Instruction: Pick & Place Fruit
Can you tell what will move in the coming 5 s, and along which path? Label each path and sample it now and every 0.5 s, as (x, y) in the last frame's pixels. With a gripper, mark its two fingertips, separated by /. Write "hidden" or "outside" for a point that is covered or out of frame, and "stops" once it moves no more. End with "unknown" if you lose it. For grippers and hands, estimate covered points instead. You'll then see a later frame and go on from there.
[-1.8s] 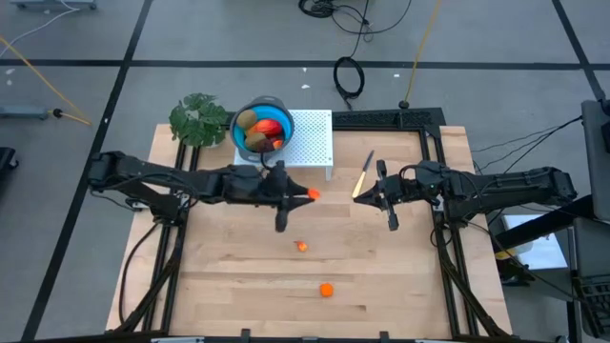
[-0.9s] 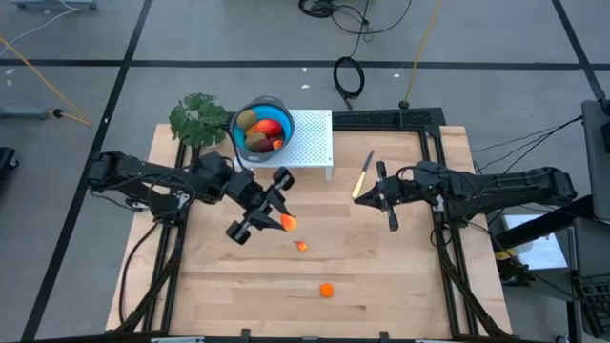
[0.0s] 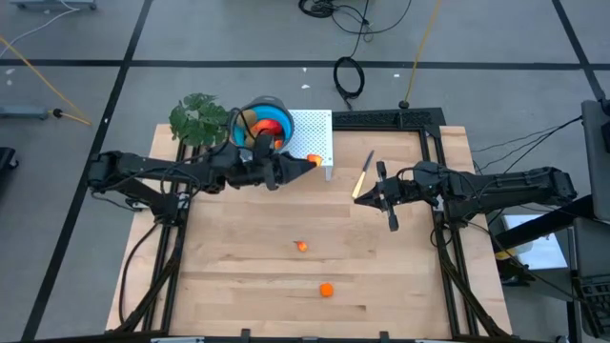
small red-yellow fruit: (314, 160) (308, 147) (293, 124) (277, 122) (274, 127) (271, 131) stops
robot's left gripper: (316, 162)/(315, 163) (309, 149)/(312, 151) (295, 123)/(298, 126) (272, 120)/(275, 124) (272, 127)/(276, 131) (266, 126)/(272, 134) (269, 128)/(275, 138) (297, 181)/(299, 187) (316, 225)/(316, 225) (308, 236)/(308, 236) (301, 245)/(302, 245)
robot's right gripper: (354, 201)/(354, 201) (354, 201)/(354, 201) (353, 194)/(353, 194) (353, 186)/(353, 186) (354, 181)/(354, 181) (354, 181)/(354, 181) (354, 181)/(354, 181) (354, 182)/(354, 182) (355, 185)/(355, 184) stops

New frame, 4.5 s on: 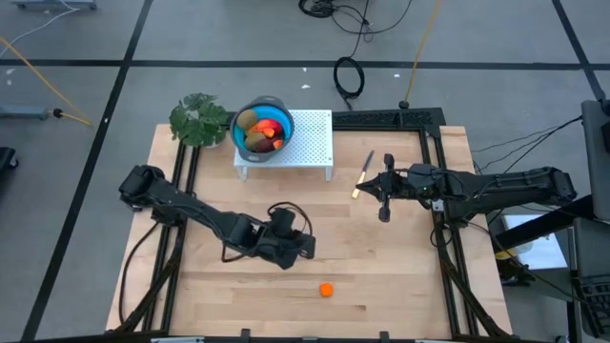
small red-yellow fruit with stem: hidden hidden hidden hidden hidden hidden hidden hidden hidden (334, 235) (333, 253)
robot's left gripper: (308, 236)/(308, 236) (301, 245)/(302, 245) (297, 251)/(306, 250) (297, 244)/(312, 241) (297, 248)/(309, 245) (297, 247)/(309, 244) (296, 247)/(308, 244) (297, 247)/(307, 245) (309, 237)/(314, 237) (340, 232)/(342, 239) (344, 249)/(342, 259)

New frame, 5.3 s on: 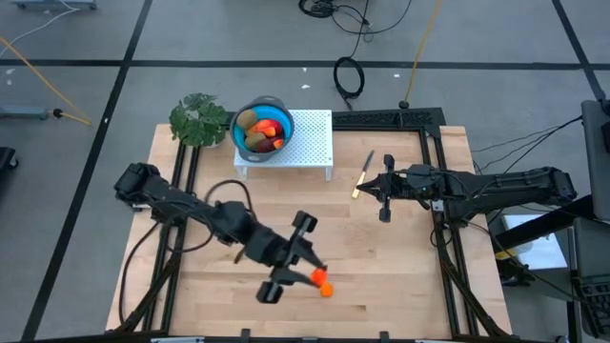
small red-yellow fruit with stem: (318, 276) (306, 279) (319, 231) (332, 173) (304, 134) (278, 123) (276, 126) (276, 126) (274, 126) (280, 133) (280, 133)
robot's left gripper: (325, 273)/(319, 285) (300, 286)/(293, 297) (346, 208)/(348, 215) (335, 174)/(339, 178) (305, 135)/(310, 138) (279, 124)/(284, 126) (273, 131)/(278, 134) (275, 130)/(281, 133) (273, 123)/(283, 129) (296, 159)/(299, 163) (305, 201)/(305, 201)

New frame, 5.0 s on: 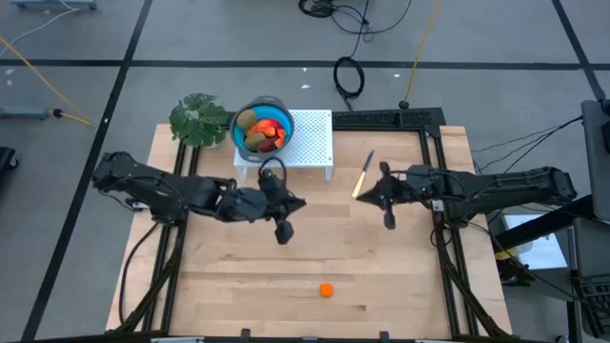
robot's left gripper: (305, 201)/(305, 201) (310, 217)/(310, 217) (300, 219)/(300, 220) (270, 218)/(270, 218) (251, 218)/(251, 218) stops
robot's right gripper: (356, 197)/(356, 197) (361, 241)/(361, 240) (348, 271)/(348, 271) (330, 283)/(329, 283) (319, 287)/(319, 287) (327, 287)/(324, 283) (329, 297)/(319, 283) (330, 302)/(319, 286) (332, 298)/(323, 284) (328, 299)/(320, 286) (321, 294)/(318, 285)

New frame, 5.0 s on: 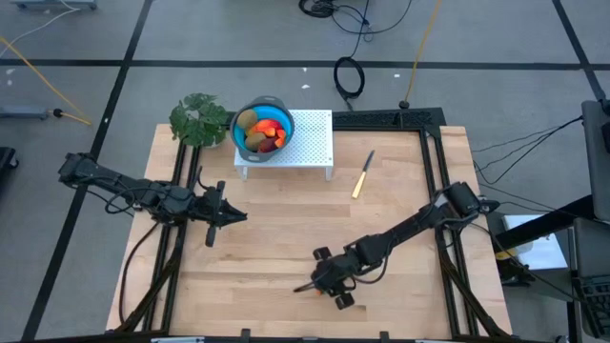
small round orange: (322, 288) (306, 268) (316, 286) (306, 287) (291, 264) (289, 243) (278, 224) (290, 167) (297, 127) (289, 119) (278, 126)
robot's left gripper: (247, 217)/(247, 218) (247, 217)/(247, 218) (247, 217)/(247, 219) (247, 217)/(247, 219) (247, 217)/(247, 219) (247, 217)/(247, 219) (247, 217)/(247, 219) (248, 213)/(248, 214) (248, 210)/(248, 212) (249, 204)/(249, 205) (252, 196)/(252, 197)
robot's right gripper: (321, 294)/(318, 285) (303, 275)/(304, 267) (312, 291)/(314, 286) (303, 302)/(306, 301) (293, 256)/(285, 258) (291, 249)/(282, 247) (275, 236)/(270, 226) (286, 174)/(287, 164) (293, 132)/(296, 122) (286, 123)/(288, 114) (276, 126)/(278, 117)

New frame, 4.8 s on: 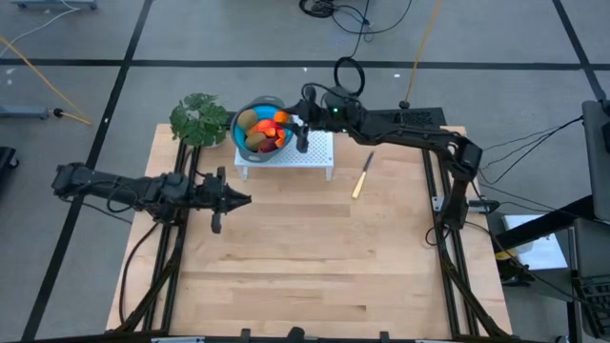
small round orange: (281, 118) (273, 137) (266, 153) (261, 159) (262, 158) (262, 157) (262, 157) (259, 146) (253, 128) (251, 119) (253, 122)
robot's left gripper: (251, 199)/(251, 200) (249, 168)/(249, 170) (242, 148)/(242, 150) (253, 148)/(253, 156) (265, 149)/(267, 158) (269, 150)/(273, 159) (270, 152)/(272, 157) (269, 152)/(270, 156) (265, 130)/(269, 136) (263, 119)/(269, 125) (259, 120)/(265, 125)
robot's right gripper: (277, 122)/(279, 112) (273, 137)/(274, 128) (262, 162)/(261, 151) (258, 166)/(257, 156) (260, 161)/(260, 150) (260, 162)/(260, 151) (260, 163)/(260, 152) (271, 169)/(271, 150) (297, 169)/(296, 157) (299, 173)/(299, 173) (304, 163)/(304, 163)

